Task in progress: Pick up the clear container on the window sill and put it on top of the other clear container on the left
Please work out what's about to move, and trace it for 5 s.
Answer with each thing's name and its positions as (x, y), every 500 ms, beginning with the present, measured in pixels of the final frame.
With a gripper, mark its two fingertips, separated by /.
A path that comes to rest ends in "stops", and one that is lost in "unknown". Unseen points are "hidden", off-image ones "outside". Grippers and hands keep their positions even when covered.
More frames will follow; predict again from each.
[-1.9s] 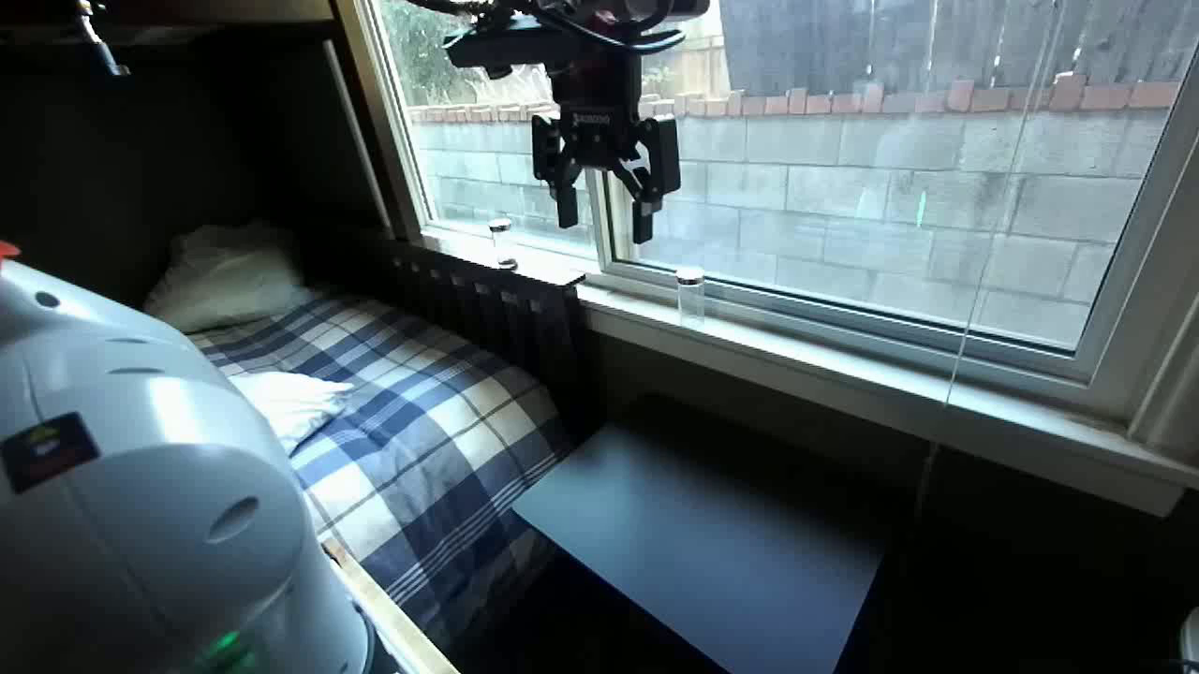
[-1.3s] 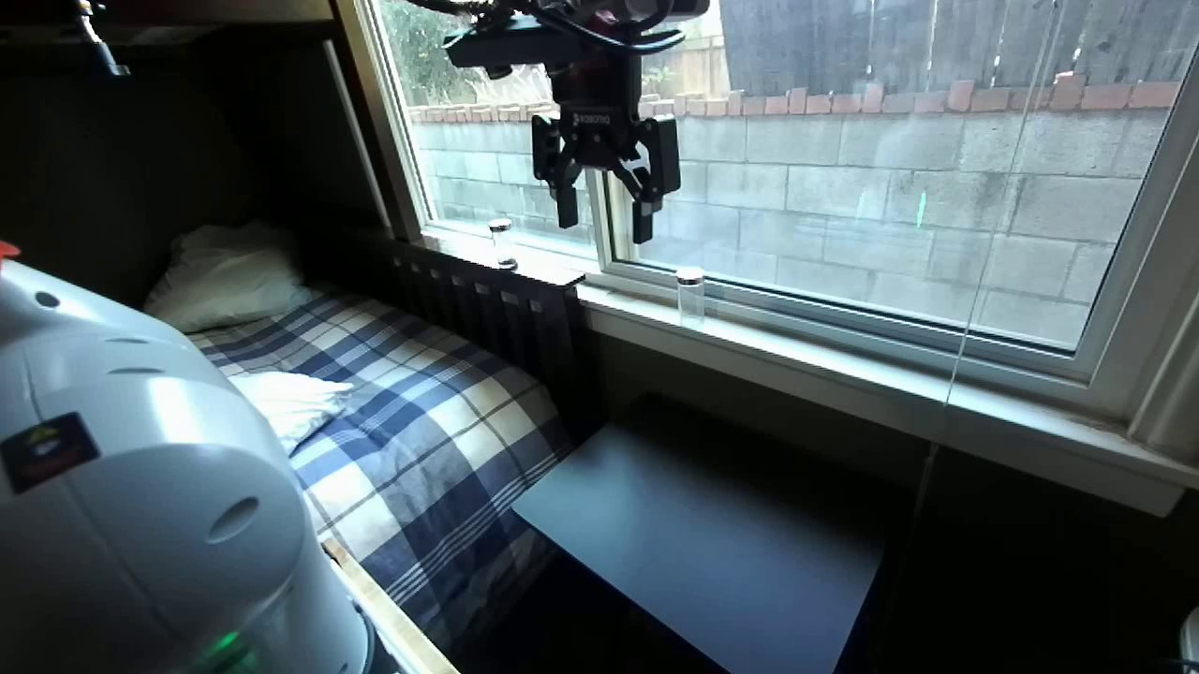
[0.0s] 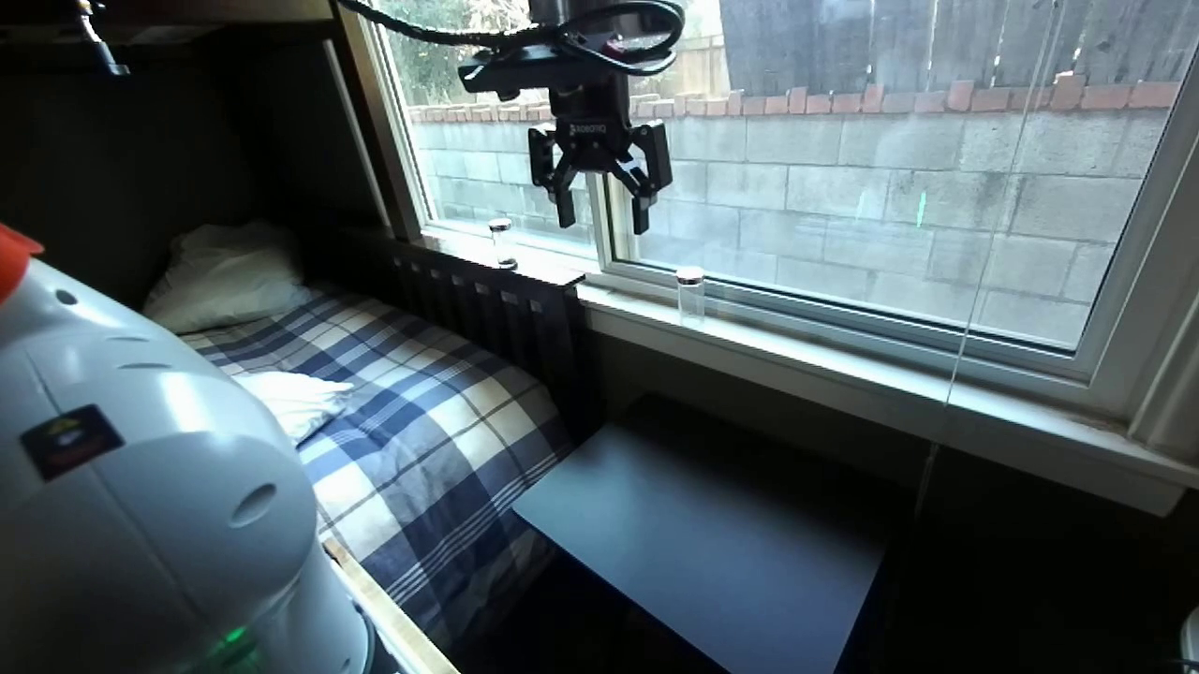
clear container with lid: (691, 296) (691, 296) (691, 296) (691, 296) (691, 296) (691, 296) (691, 297) (691, 298) (641, 251) (555, 162) (494, 148)
gripper: (642, 233)/(573, 229) (643, 227)/(582, 229) (672, 238)/(615, 239) (693, 250)/(641, 248) (707, 268)/(660, 261) (705, 285)/(674, 278) (709, 287)/(678, 280) (704, 286)/(681, 283) (655, 237)/(630, 240) (572, 138)/(542, 149) (483, 114)/(454, 128)

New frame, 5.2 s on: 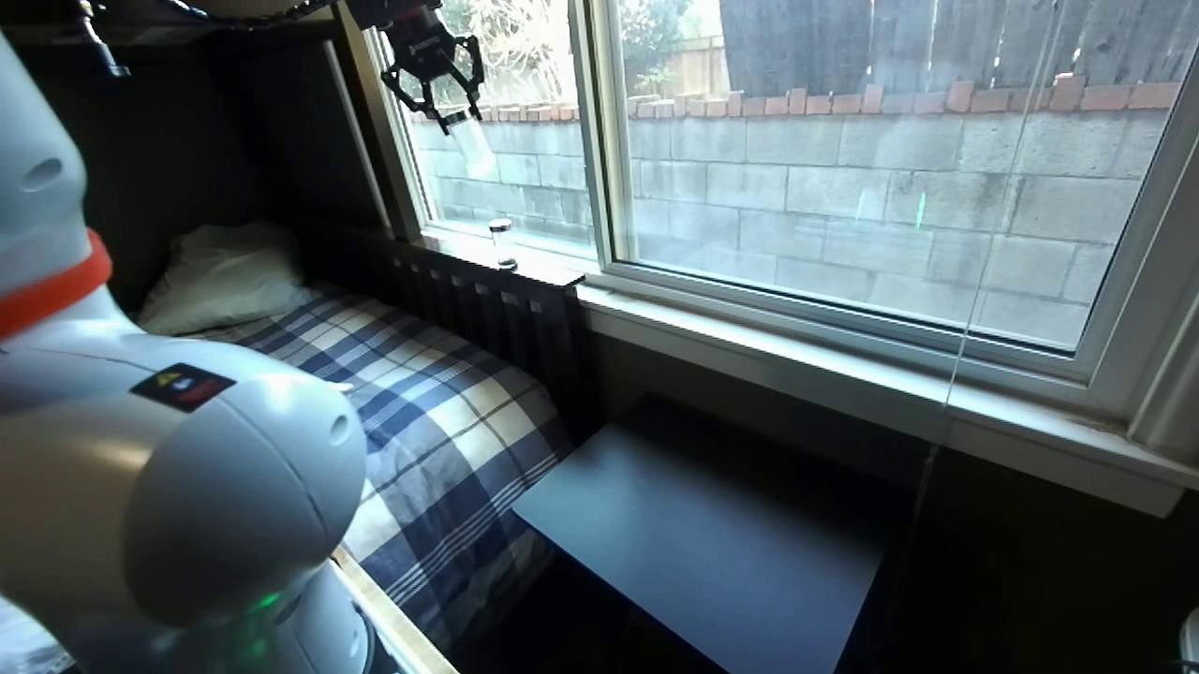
clear container with lid: (470, 144) (470, 142) (469, 139) (459, 148) (459, 168) (475, 181) (478, 190) (483, 195) (486, 199) stops
gripper: (481, 119)/(453, 132) (483, 116)/(455, 129) (477, 111)/(451, 125) (469, 126)/(445, 138) (469, 148)/(446, 158) (486, 160)/(464, 168) (489, 172)/(467, 179) (494, 177)/(472, 183) (497, 179)/(475, 185) stops

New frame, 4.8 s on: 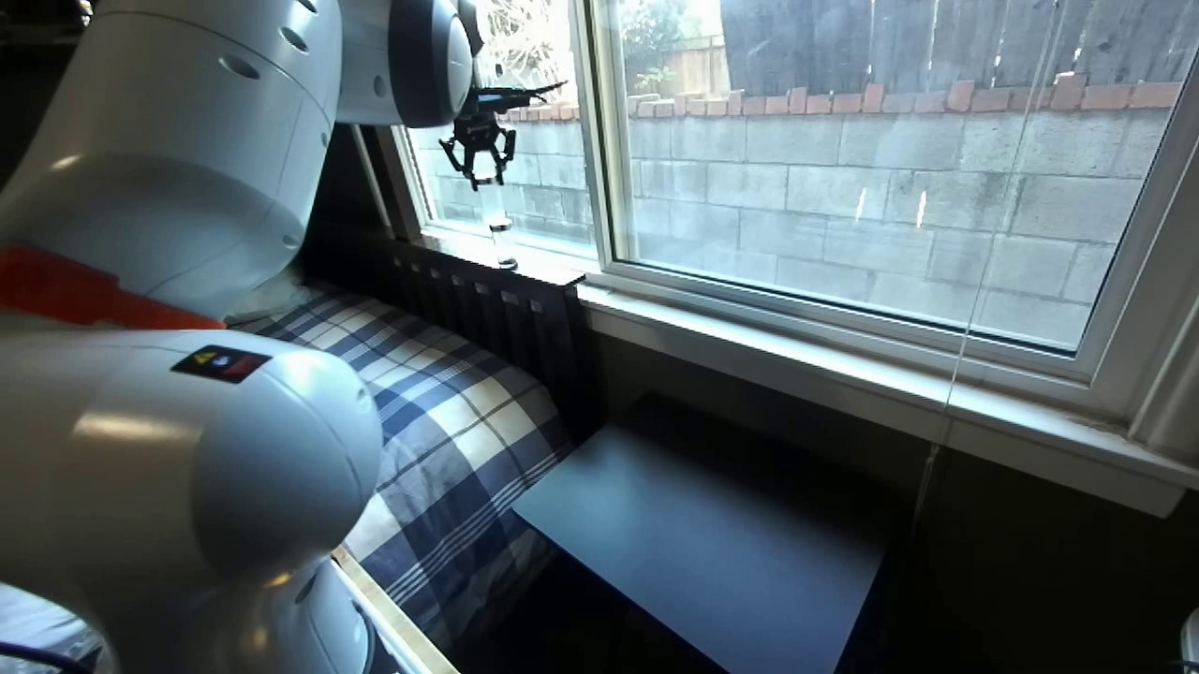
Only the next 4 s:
gripper: (502, 185)/(480, 190) (505, 182)/(483, 187) (506, 186)/(484, 191) (508, 186)/(485, 191) (511, 183)/(476, 190) (513, 177)/(470, 185) (506, 171)/(460, 178) (512, 121)/(463, 130) (485, 32)/(431, 44)

